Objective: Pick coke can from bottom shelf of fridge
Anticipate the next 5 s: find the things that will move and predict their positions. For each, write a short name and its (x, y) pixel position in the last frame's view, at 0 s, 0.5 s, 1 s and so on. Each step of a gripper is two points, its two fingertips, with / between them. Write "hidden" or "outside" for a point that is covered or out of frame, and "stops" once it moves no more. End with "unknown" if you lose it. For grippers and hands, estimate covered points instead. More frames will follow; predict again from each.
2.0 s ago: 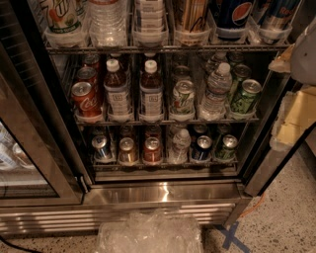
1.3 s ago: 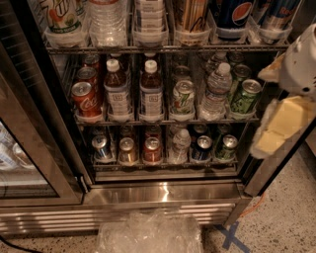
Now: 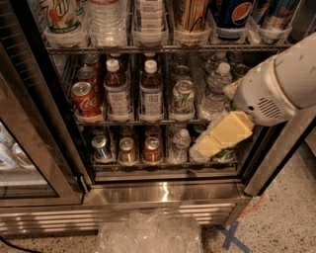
robot gripper: (194, 159)/(224, 90) (167, 166)/(202, 112) (140, 173)/(180, 134) (121, 178)/(165, 151) (119, 178)/(163, 158) (121, 204)/(165, 188) (141, 204)/(187, 196) (142, 190)/(187, 192) (128, 177)/(174, 182) (115, 167)/(162, 173) (117, 162)/(165, 170)

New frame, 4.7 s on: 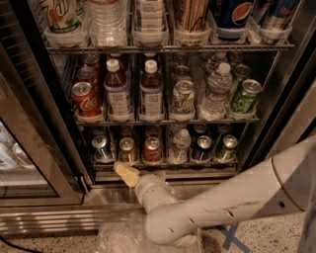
robot gripper: (116, 165)/(164, 172) (118, 161)/(165, 169) (124, 159)/(168, 167) (133, 157)/(173, 164) (139, 156)/(174, 163) (137, 157)/(170, 162) (140, 155)/(170, 158) (143, 150)/(169, 152) (141, 148)/(166, 148) (140, 145)/(164, 145) (140, 141)/(164, 141)

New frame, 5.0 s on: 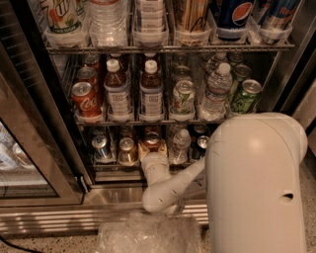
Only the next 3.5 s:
robot gripper: (140, 141)/(164, 141) (141, 142)/(164, 141) (143, 140)/(166, 140) (144, 137)/(168, 138) (143, 133)/(168, 135) (146, 136)/(170, 137) (142, 141)/(168, 140) (139, 144)/(165, 141)

